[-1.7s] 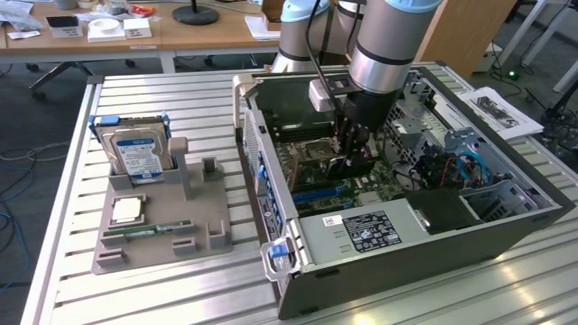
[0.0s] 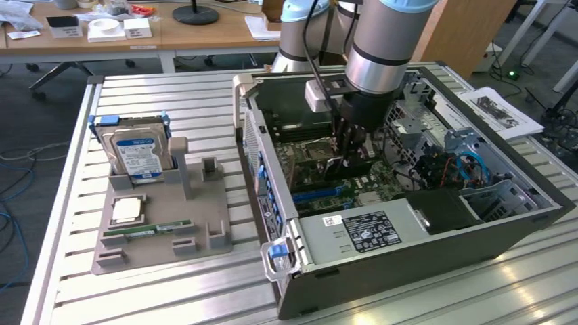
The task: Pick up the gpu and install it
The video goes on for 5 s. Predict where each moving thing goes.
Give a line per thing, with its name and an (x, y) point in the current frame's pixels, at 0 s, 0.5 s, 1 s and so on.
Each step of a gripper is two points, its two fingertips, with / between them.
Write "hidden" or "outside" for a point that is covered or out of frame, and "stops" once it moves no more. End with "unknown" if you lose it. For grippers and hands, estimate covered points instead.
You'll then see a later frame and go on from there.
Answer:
graphics card: (329, 170) (328, 170) (327, 171) (325, 172) (323, 173) (322, 173) (322, 174) (320, 175) stops
gripper: (339, 163)/(343, 170) (340, 164)/(343, 171) (338, 165)/(341, 172) (334, 166)/(338, 173) (334, 167)/(337, 174) (333, 168)/(336, 175) (332, 169)/(335, 176) stops

